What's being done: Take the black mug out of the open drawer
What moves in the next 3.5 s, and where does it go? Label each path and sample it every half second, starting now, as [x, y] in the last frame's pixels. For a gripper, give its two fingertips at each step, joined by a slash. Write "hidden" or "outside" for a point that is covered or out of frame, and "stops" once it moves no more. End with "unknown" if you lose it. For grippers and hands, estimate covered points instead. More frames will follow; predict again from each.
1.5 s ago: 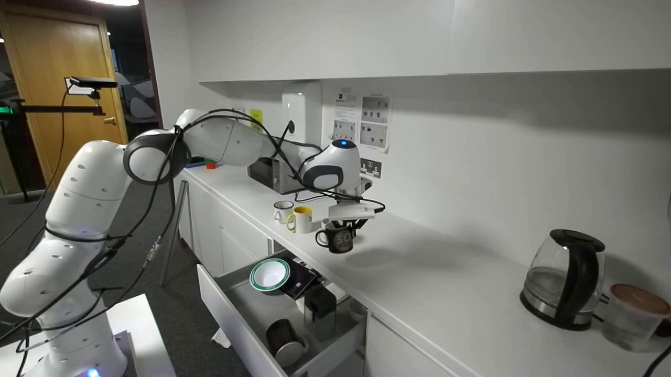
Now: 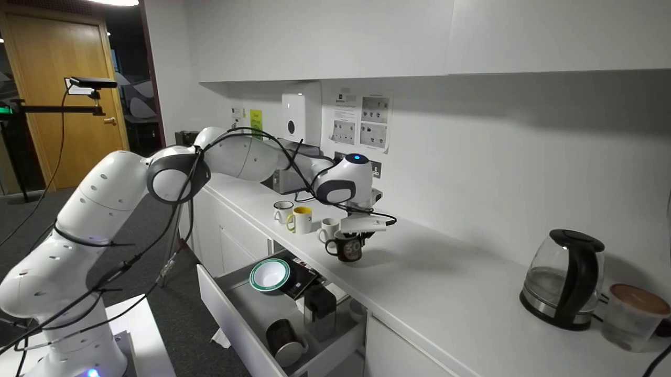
gripper: [362, 246]/[359, 247] [361, 250]/[358, 250] [362, 250]/[356, 250] [372, 245]/[352, 246] [385, 237]/[359, 238] [401, 225]/[373, 229] [401, 209]/[373, 220] [379, 208]/[352, 221]

